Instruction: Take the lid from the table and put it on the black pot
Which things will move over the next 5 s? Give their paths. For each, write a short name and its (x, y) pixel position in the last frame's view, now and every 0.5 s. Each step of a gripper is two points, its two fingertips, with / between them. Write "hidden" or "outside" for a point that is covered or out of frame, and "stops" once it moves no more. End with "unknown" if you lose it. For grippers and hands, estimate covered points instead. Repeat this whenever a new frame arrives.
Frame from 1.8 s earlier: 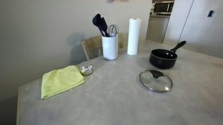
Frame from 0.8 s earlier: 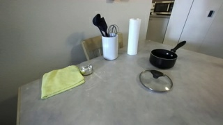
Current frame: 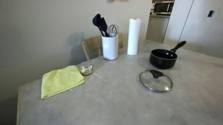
gripper: outside outside outside outside (184, 61)/(185, 70) (179, 61)/(180, 70) (169, 64)/(169, 74) (154, 61)/(152, 69) (154, 62)/(151, 70) (156, 65)/(154, 73) (155, 71)/(152, 79)

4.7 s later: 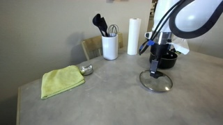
glass lid with black knob: (156, 81) (156, 81) (156, 81) (152, 75) (148, 55) (151, 42) (158, 43) (163, 48) (166, 51) (169, 54) (167, 54)
gripper: (155, 68)/(153, 76) (155, 72)/(153, 80) (154, 74)/(153, 79) (149, 69)/(149, 73) (146, 48)/(146, 52) (149, 36)/(150, 39) (156, 37)/(157, 39) (162, 46)/(164, 48) (166, 48)/(168, 50) (167, 50)/(169, 51) (165, 49)/(167, 51)

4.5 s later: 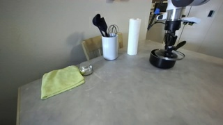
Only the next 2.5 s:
glass lid with black knob: (169, 55) (167, 54) (165, 53) stops
gripper: (167, 50)/(169, 51) (165, 50)/(167, 51) (162, 49)/(164, 50) (161, 49)/(163, 50) (162, 48)/(164, 50) (162, 48)/(165, 51)

